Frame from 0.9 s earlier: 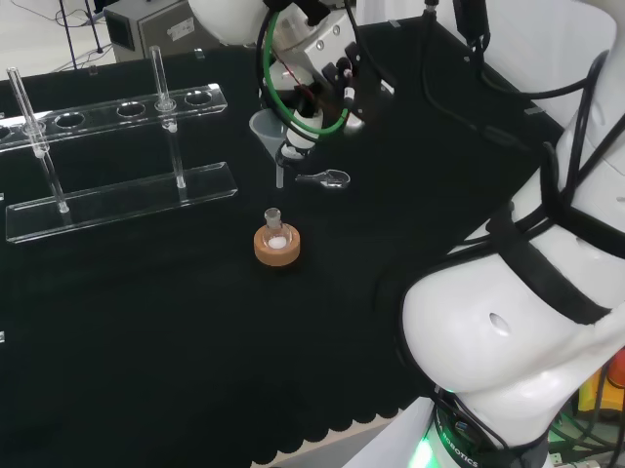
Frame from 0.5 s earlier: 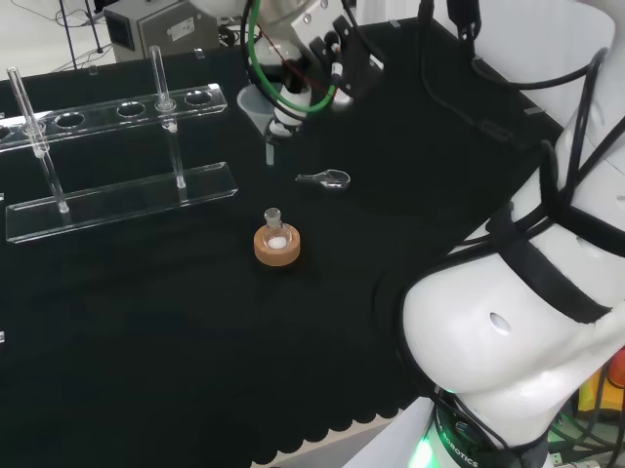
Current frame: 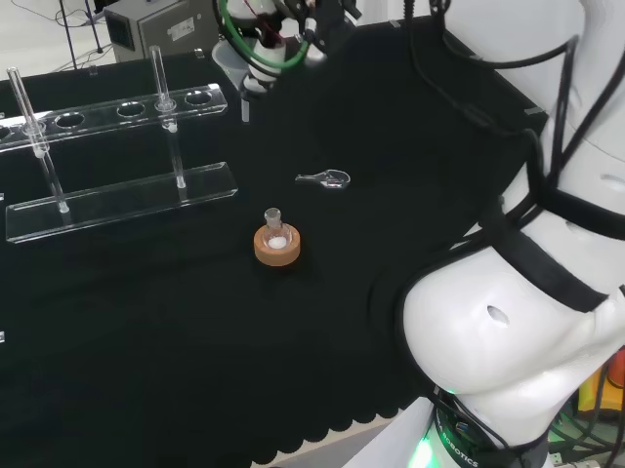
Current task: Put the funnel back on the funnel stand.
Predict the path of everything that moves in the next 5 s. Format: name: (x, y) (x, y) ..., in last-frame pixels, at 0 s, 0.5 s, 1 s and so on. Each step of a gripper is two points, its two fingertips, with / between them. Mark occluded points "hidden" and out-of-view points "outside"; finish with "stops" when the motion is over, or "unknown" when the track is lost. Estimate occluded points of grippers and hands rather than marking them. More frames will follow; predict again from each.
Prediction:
translucent plastic funnel: (238, 71) (216, 44) (201, 36) (196, 45) (196, 50) (195, 54) (195, 62) (196, 74) (196, 86) (196, 93) (196, 93)
robot gripper: (248, 97)/(242, 81) (224, 69)/(219, 55) (210, 60)/(205, 46) (204, 68)/(200, 54) (203, 73)/(199, 59) (201, 77)/(197, 63) (200, 85)/(197, 70) (203, 96)/(199, 78) (202, 100)/(201, 77) (206, 98)/(208, 73) (232, 96)/(234, 72)

